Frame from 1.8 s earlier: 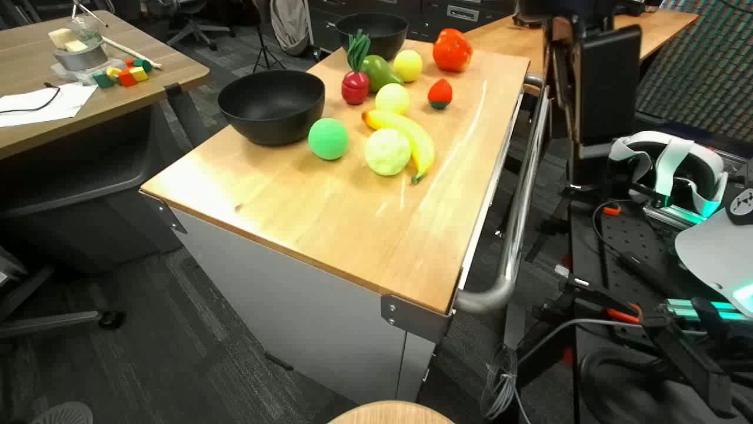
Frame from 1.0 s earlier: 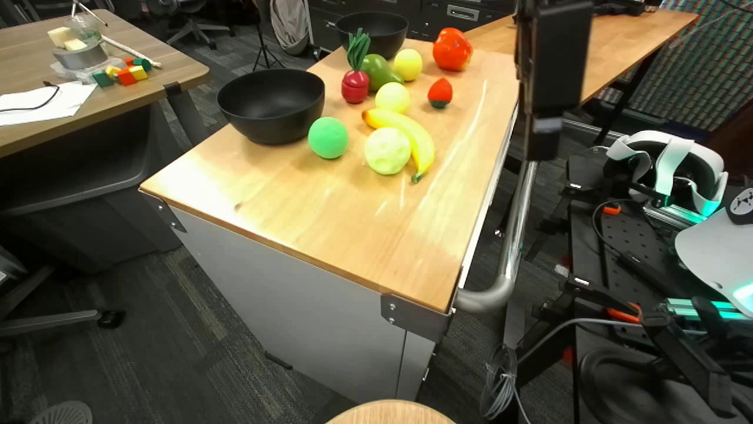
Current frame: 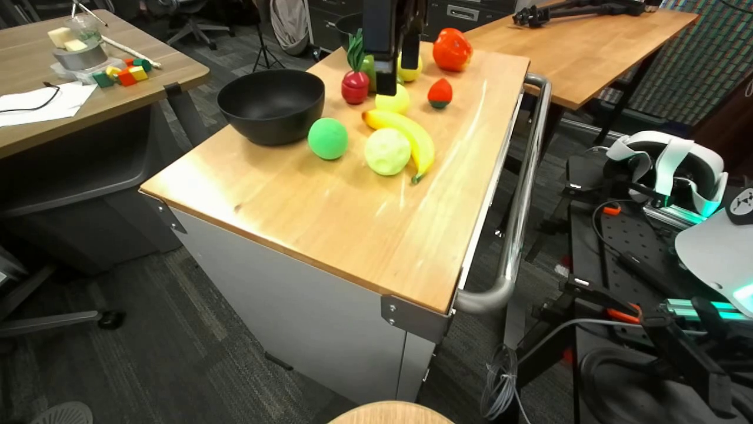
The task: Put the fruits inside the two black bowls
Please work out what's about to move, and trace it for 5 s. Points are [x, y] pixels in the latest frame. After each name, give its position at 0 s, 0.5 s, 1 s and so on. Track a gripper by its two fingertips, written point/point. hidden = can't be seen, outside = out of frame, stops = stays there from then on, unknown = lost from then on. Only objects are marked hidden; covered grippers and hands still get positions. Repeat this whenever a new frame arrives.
pale green round fruit: [387, 152] [387, 152] [388, 151] [384, 144] [346, 67] [292, 6] [272, 42] [265, 95] [258, 115] [286, 113] [288, 113]
gripper: [408, 69]/[389, 95] [394, 103]/[377, 136] [391, 123]/[375, 157] [384, 135]/[375, 152] [346, 87]/[341, 93] outside [267, 42]/[262, 43] [276, 76]/[250, 82] [331, 64]/[285, 75] [387, 102]/[352, 129] [372, 109]/[339, 132]

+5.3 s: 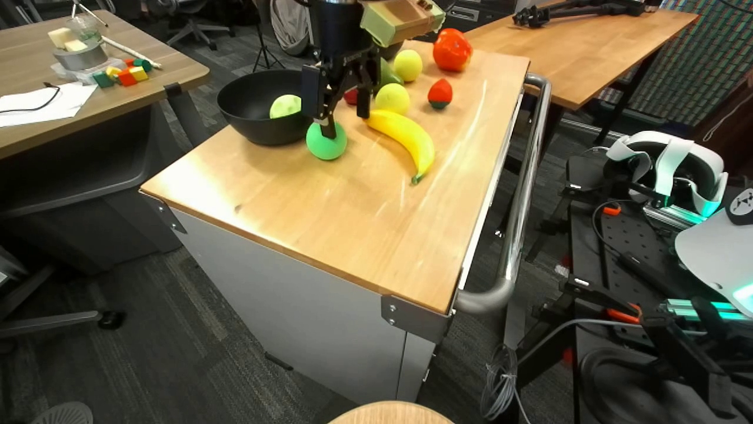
bright green ball: [326, 140] [322, 141] [331, 138] [314, 99] [284, 28] [276, 29] [281, 68] [258, 103] [253, 109] stops
gripper: [362, 118]/[331, 141] [347, 132]/[321, 158] [338, 148]/[324, 165] [329, 147]/[320, 159] [268, 33]/[255, 39] [282, 69]/[271, 76] [295, 80]/[269, 95] outside outside outside/[341, 8] [389, 36]/[350, 47]

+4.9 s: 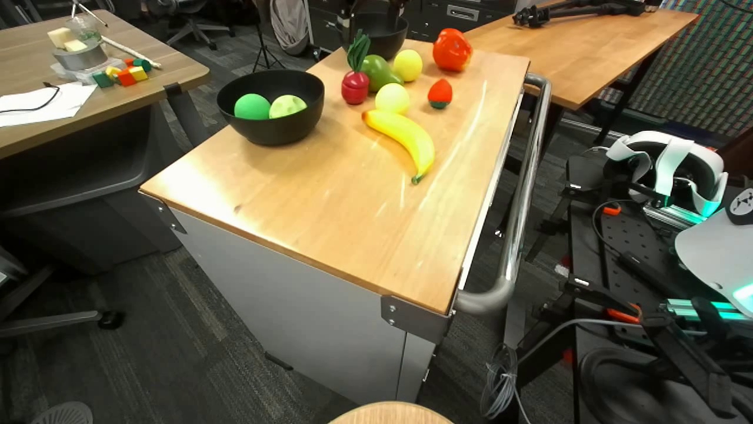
red radish with green leaves: [355, 72] [355, 72] [354, 70] hidden hidden [375, 5] [389, 22] stops
gripper: [388, 32]/[350, 43] [376, 49]/[348, 56] [354, 50]/[350, 51] outside outside outside outside outside outside [389, 23]/[347, 23] [410, 83]/[362, 84]

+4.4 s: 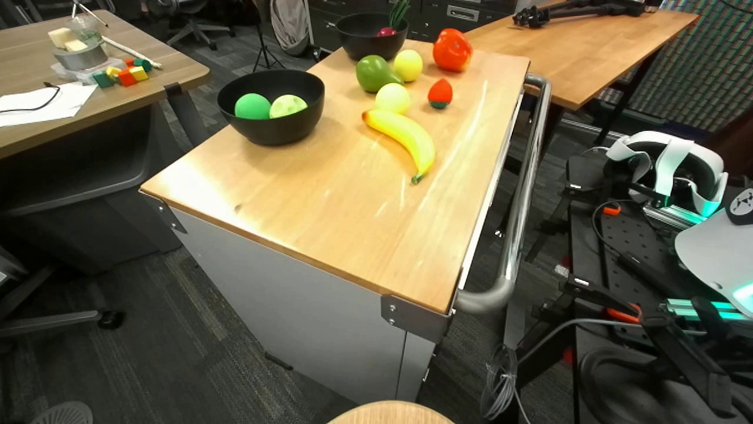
yellow banana: [407, 138] [407, 138] [407, 138] [406, 138] [395, 133] [378, 90] [346, 37] [294, 12] [263, 35] [261, 55] [262, 61]
yellow lemon: [393, 100] [391, 101] [388, 102] [385, 103] [374, 109] [379, 105] stops
gripper: [381, 8]/[340, 5] [409, 82]/[362, 83] [426, 89]/[385, 103] [401, 124]/[365, 139] [382, 142]/[366, 149] [376, 138]/[362, 145] outside outside [244, 27]/[229, 24] [251, 52]/[238, 51] [250, 56]/[237, 55]

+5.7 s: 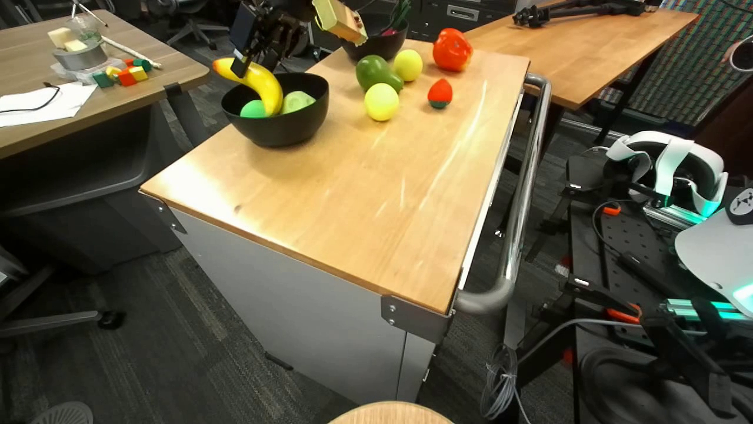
gripper: [262, 77]/[239, 77] [258, 45]/[222, 39] [291, 28]/[255, 15] [393, 52]/[370, 49] [396, 57]/[375, 57] [377, 50]/[356, 61] [382, 53]/[363, 67] [378, 41]/[360, 58] [369, 69]/[350, 80] [372, 72]/[353, 82] [372, 78]/[356, 84]

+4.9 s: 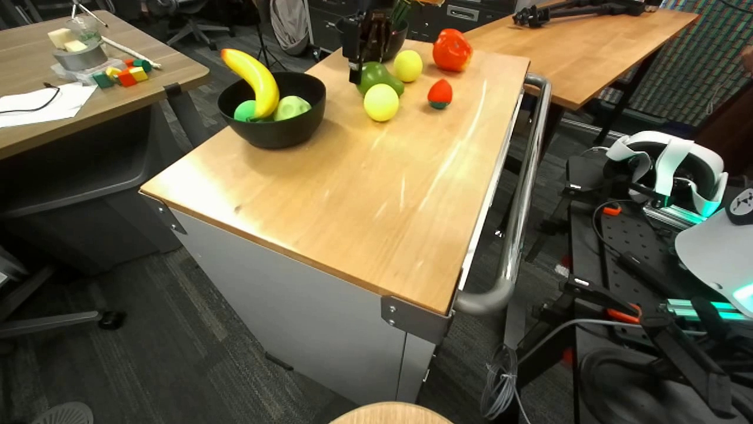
dark green avocado: [379, 81] [368, 64] hidden [366, 8] [363, 26] [360, 34] stops
gripper: [372, 78]/[356, 84] [365, 66]/[348, 70] outside outside [369, 8]/outside outside outside outside outside outside [474, 22]/[459, 32]

